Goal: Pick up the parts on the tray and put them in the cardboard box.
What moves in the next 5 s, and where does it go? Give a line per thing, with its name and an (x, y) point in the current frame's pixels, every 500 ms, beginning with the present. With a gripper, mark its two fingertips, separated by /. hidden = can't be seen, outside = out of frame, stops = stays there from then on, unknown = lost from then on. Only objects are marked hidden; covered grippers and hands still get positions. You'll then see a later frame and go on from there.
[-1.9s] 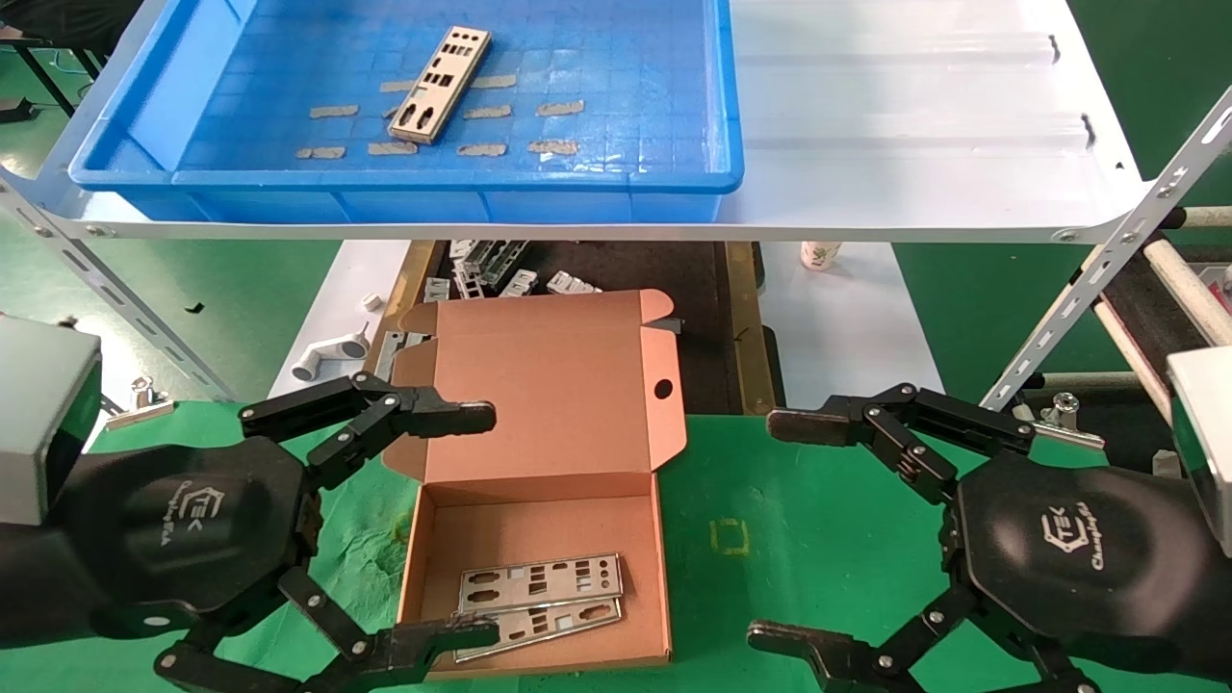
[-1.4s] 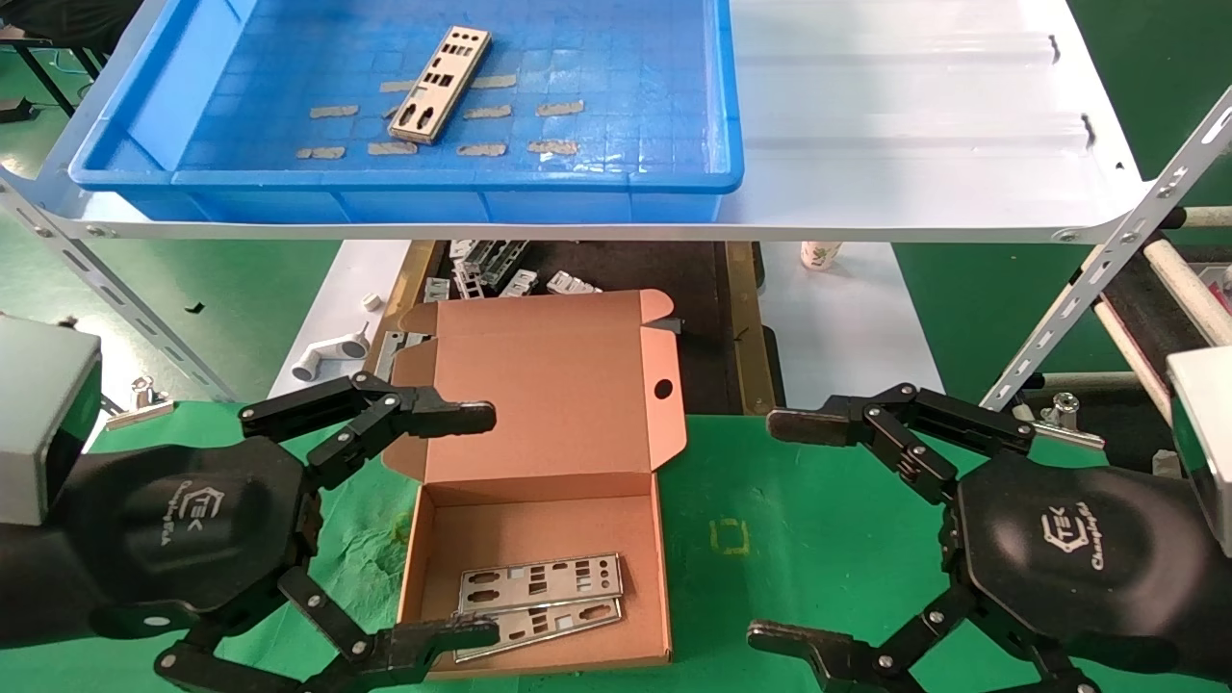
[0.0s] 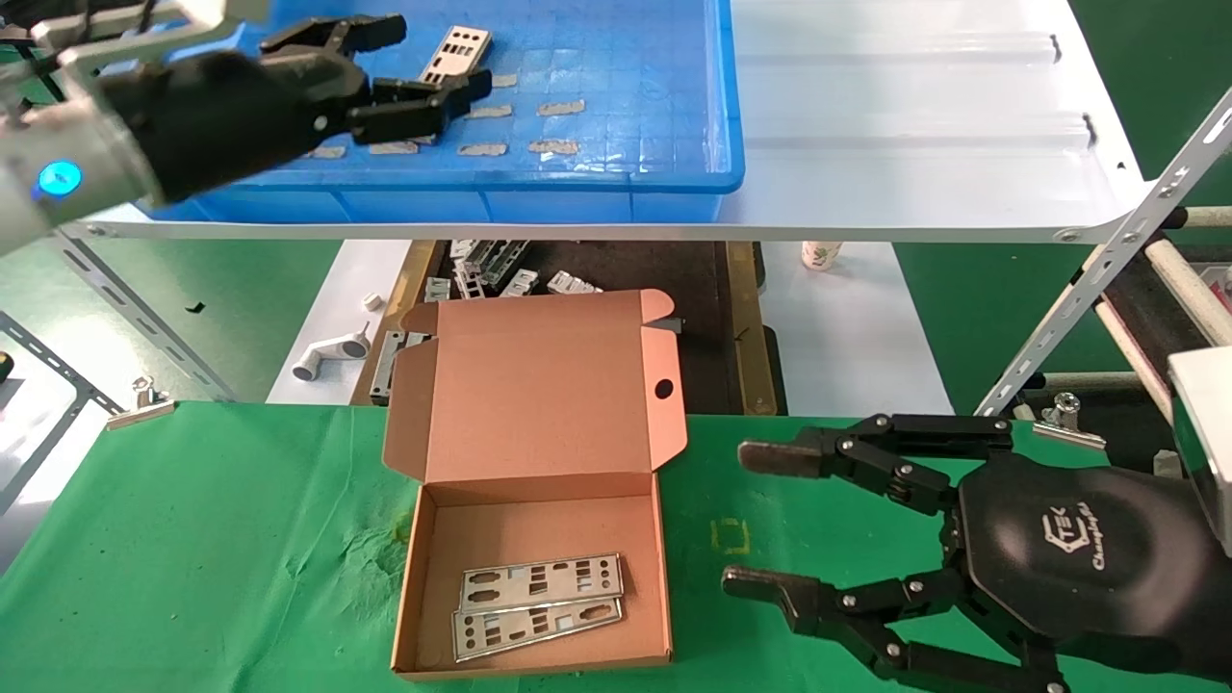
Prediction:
left gripper: (404, 27)/(489, 83) (404, 23)/(491, 67) (406, 50)/(493, 85) (412, 60)/(497, 91) (419, 61)/(487, 86) (425, 62)/(477, 81) (427, 57)/(476, 75) (428, 52)/(475, 70) (429, 52)/(475, 69) (414, 48)/(483, 73) (412, 40)/(483, 65)
right gripper: (739, 454)/(724, 579) (728, 491)/(722, 533) (726, 504)/(724, 520) stops

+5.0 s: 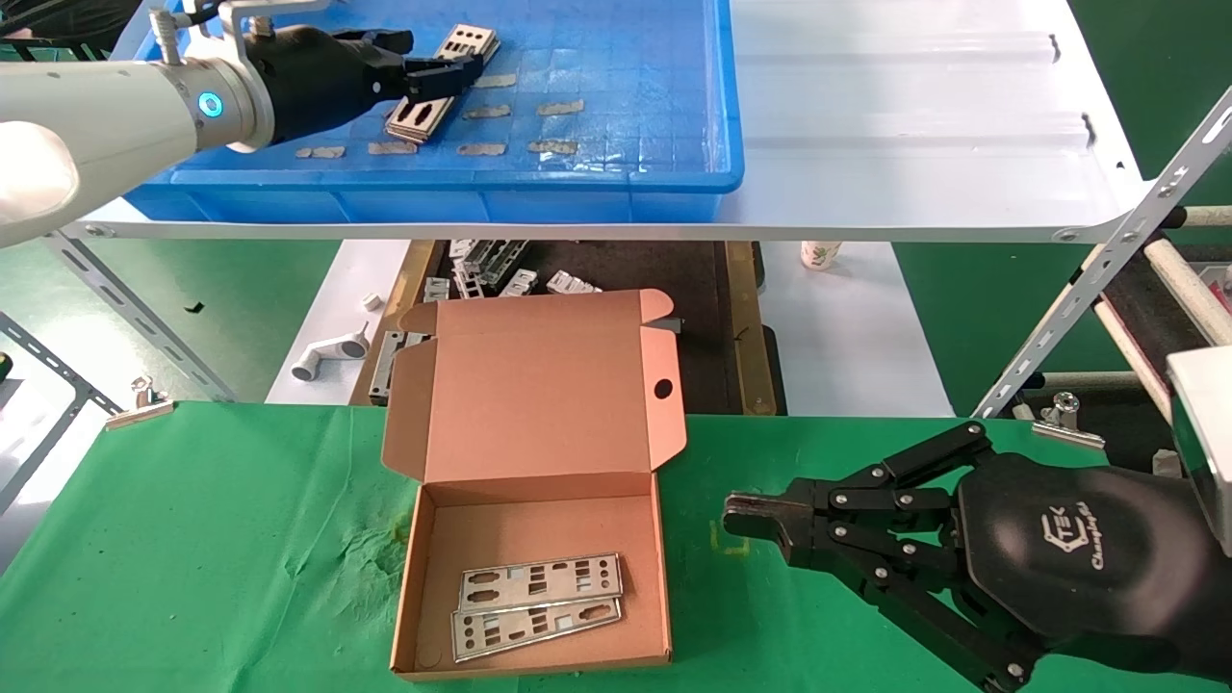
metal I/O shield plate: (443, 81) (444, 81) (450, 83) (454, 85) (454, 85) (454, 85) (454, 84) (454, 81) (444, 52) (433, 13) (531, 108)
left gripper: (412, 40)/(483, 65) (431, 47)/(474, 63) (442, 51)/(460, 59) (450, 43)/(465, 51) (446, 40)/(484, 59) (438, 41)/(500, 70) (438, 43)/(504, 72) (447, 49)/(495, 68) (441, 18)/(485, 35) (427, 2)/(471, 5) (517, 79)/(542, 128)

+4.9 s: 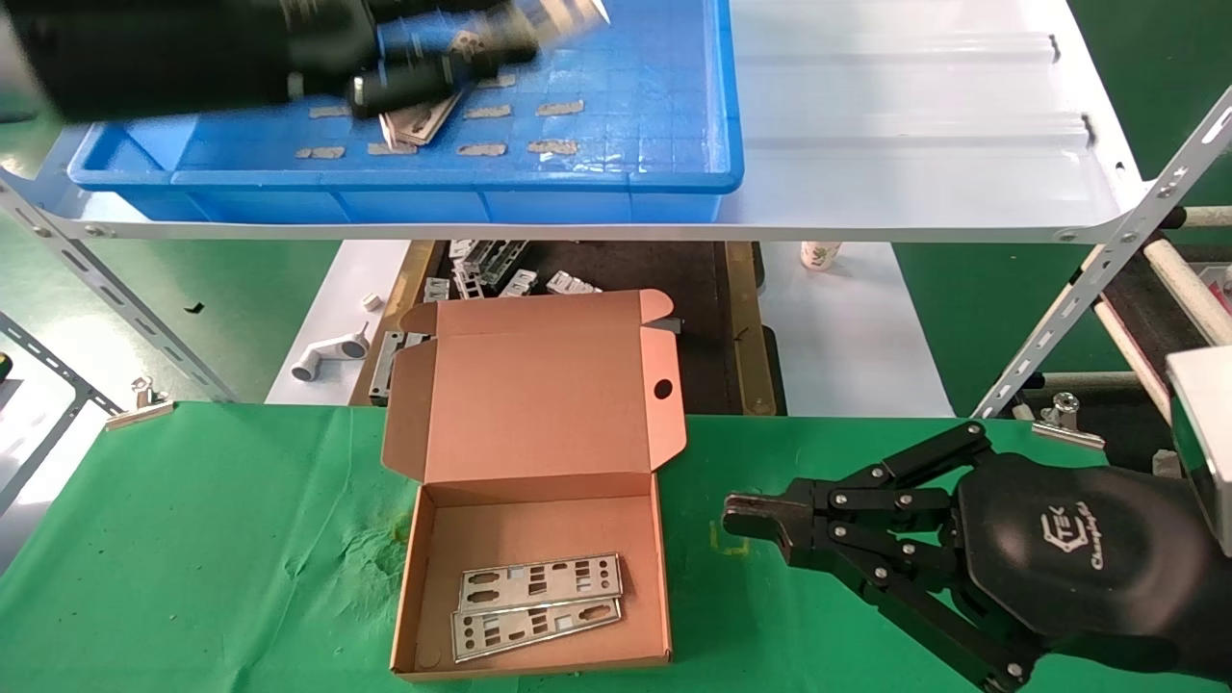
metal I/O shield plate: (527, 29) (545, 423) (552, 513) (554, 554) stops
left gripper: (508, 0)/(537, 46) (554, 393)/(562, 454) (578, 483)/(583, 538) (587, 524)/(591, 577) (579, 492)/(586, 569) (572, 447)/(587, 554) (559, 419)/(579, 543) (536, 403)/(559, 549) (510, 407)/(520, 594) (497, 414)/(502, 623) (492, 417)/(496, 636)
right gripper: (726, 504)/(724, 520) (726, 504)/(724, 520) (726, 504)/(724, 520) (726, 504)/(724, 520) (726, 504)/(724, 520) (726, 500)/(724, 522) (731, 475)/(721, 551) (748, 444)/(731, 598) (767, 426)/(746, 628) stops

